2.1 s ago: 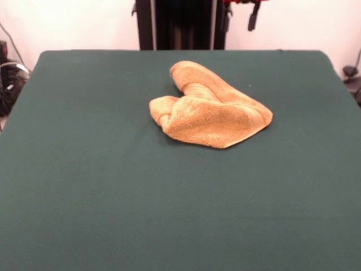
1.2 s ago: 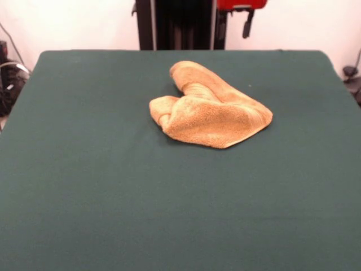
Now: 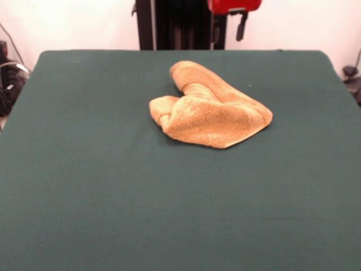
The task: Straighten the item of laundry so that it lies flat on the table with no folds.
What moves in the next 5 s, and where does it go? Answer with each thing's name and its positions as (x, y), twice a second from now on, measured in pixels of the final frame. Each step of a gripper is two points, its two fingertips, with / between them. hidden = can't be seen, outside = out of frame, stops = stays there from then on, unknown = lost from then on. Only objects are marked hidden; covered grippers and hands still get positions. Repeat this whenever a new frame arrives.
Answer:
gripper: (237, 41)/(219, 42) (233, 47)/(216, 49) (236, 51)/(219, 54) (236, 55)/(218, 59) (231, 59)/(212, 62) (225, 62)/(207, 65) (224, 64)/(205, 68) (223, 66)/(204, 69) (222, 70)/(204, 74) stops

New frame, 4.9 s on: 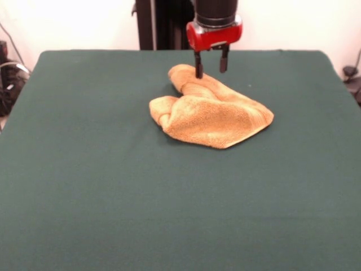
gripper: (221, 72)/(204, 76) (221, 71)/(203, 75) (218, 69)/(200, 73) (218, 71)/(199, 74) (221, 75)/(203, 78) (217, 76)/(199, 79) (208, 76)/(190, 79) (201, 76)/(183, 78) (201, 76)/(183, 78) (203, 78)/(184, 79) (203, 81)/(185, 82)

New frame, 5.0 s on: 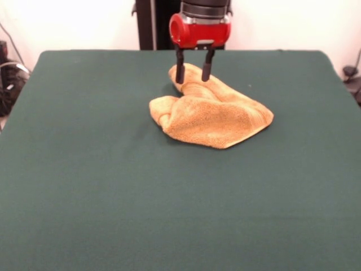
gripper: (203, 81)/(185, 82) (199, 80)/(180, 82) (196, 77)/(178, 78) (200, 75)/(182, 76) (201, 77)/(184, 78) (205, 81)/(188, 84) (208, 83)/(192, 86) (206, 83)/(190, 86) (193, 84)/(193, 84) stops

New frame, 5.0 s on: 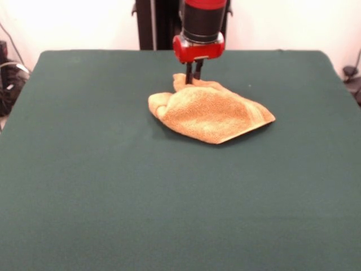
orange towel: (209, 111) (210, 110) (210, 109) (211, 109) (212, 109) (213, 110) (217, 110) (222, 110) (223, 110) (227, 109) (229, 109)
gripper: (193, 84)/(193, 84) (195, 84)/(195, 84) (201, 83)/(201, 83) (208, 80)/(208, 80) (210, 76)/(210, 76) (213, 75)/(213, 75) (227, 76)/(227, 76) (239, 77)/(239, 77) (241, 75)/(241, 75) (250, 70)/(250, 70) (256, 69)/(256, 69)

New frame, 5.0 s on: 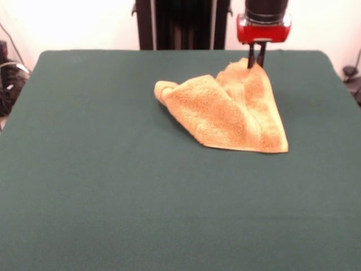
orange towel: (229, 109) (230, 108) (234, 107) (245, 104) (254, 100) (257, 100) (258, 100) (262, 100) (265, 100) stops
gripper: (256, 69)/(256, 69) (257, 70)/(257, 70) (260, 74)/(260, 74) (274, 73)/(274, 73) (288, 69)/(288, 69) (293, 67)/(293, 67) (294, 67)/(294, 67) (300, 66)/(300, 66) (308, 65)/(308, 65) (314, 66)/(314, 66) (315, 67)/(315, 67)

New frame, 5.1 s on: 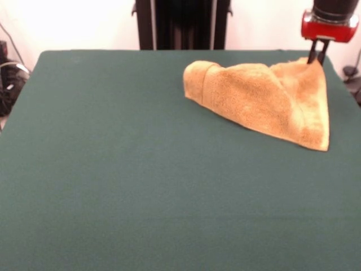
orange towel: (268, 101) (273, 97) (275, 96) (272, 96) stops
gripper: (316, 67)/(316, 67) (327, 63)/(327, 63) (328, 65)/(328, 65) (319, 74)/(319, 74) (311, 74)/(309, 74) (315, 76)/(299, 71) (310, 74)/(294, 69) (312, 52)/(296, 45) (326, 43)/(309, 36) (318, 51)/(299, 44) (305, 56)/(284, 49)

